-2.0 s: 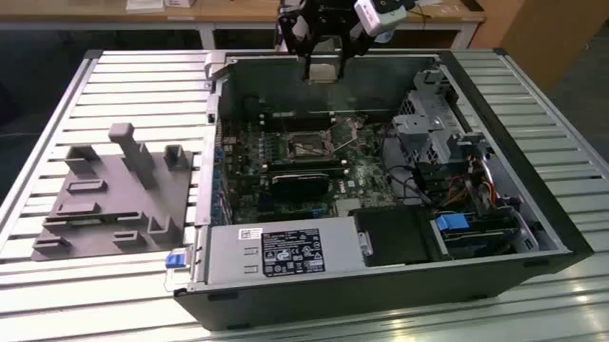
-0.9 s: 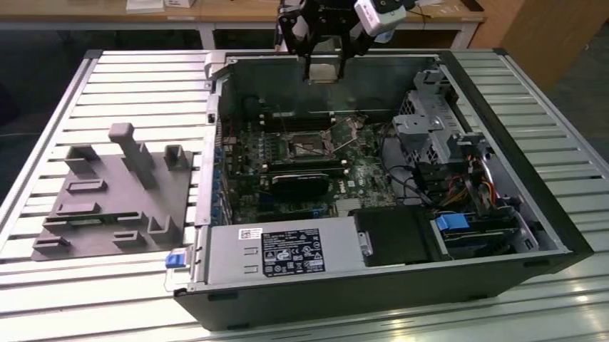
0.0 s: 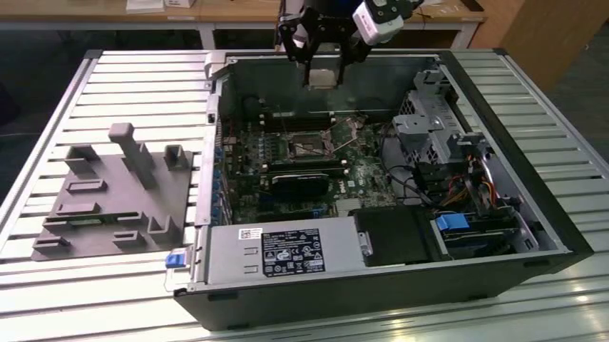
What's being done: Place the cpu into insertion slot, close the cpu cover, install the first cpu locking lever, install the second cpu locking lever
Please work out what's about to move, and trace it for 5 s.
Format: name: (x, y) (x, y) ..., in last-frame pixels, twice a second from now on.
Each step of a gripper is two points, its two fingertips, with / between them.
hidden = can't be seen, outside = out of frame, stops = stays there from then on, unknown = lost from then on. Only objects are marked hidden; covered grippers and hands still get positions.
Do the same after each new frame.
square silver CPU: (323, 79) (322, 84) (321, 89) (321, 93) (320, 98) (320, 102) (320, 106) (320, 110) (320, 113) stops
gripper: (335, 87)/(308, 87) (334, 91)/(308, 91) (334, 95)/(308, 96) (333, 100)/(307, 100) (333, 104)/(307, 104) (332, 108)/(307, 108) (331, 112)/(307, 112) (331, 116)/(307, 116) (331, 118)/(307, 117) (332, 121)/(308, 118) (332, 124)/(308, 120)

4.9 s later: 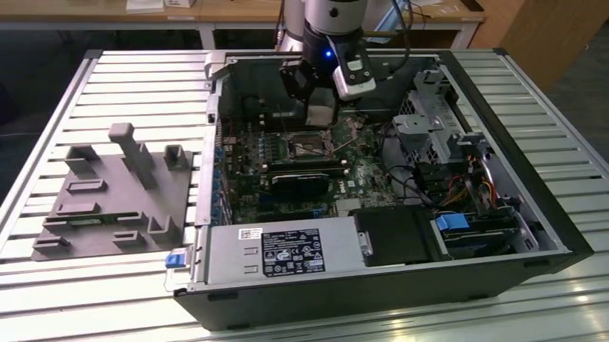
square silver CPU: (320, 116) (320, 117) (320, 119) (320, 120) (320, 121) (320, 123) (320, 124) stops
gripper: (332, 123)/(308, 119) (333, 125)/(309, 120) (333, 127)/(310, 121) (333, 129)/(311, 121) (333, 131)/(312, 122) (333, 133)/(313, 122) (333, 134)/(314, 123) (333, 136)/(316, 123) (333, 138)/(317, 124) stops

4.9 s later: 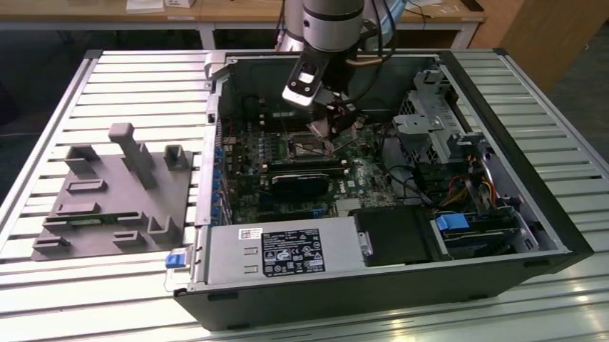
square silver CPU: (320, 128) (320, 129) (320, 130) (319, 131) (318, 132) (317, 133) (316, 134) (315, 136) stops
gripper: (332, 141)/(319, 125) (331, 142)/(320, 126) (331, 144)/(321, 127) (330, 145)/(323, 128) (328, 147)/(322, 130) (324, 147)/(319, 130) (321, 148)/(316, 130) (319, 149)/(315, 132) (317, 151)/(313, 133) stops

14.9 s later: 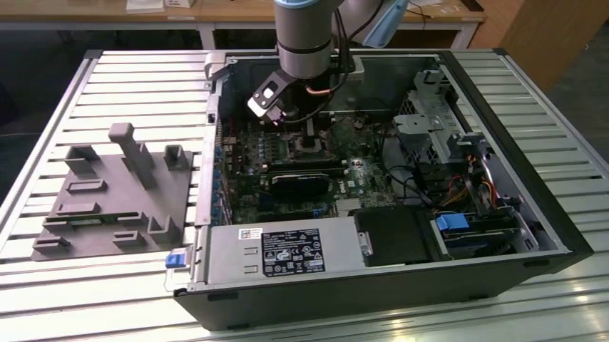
gripper: (309, 148)/(309, 147) (309, 147)/(309, 147) (309, 145)/(309, 144) (310, 141)/(310, 140) (310, 137)/(310, 137) (311, 133)/(310, 133) stops

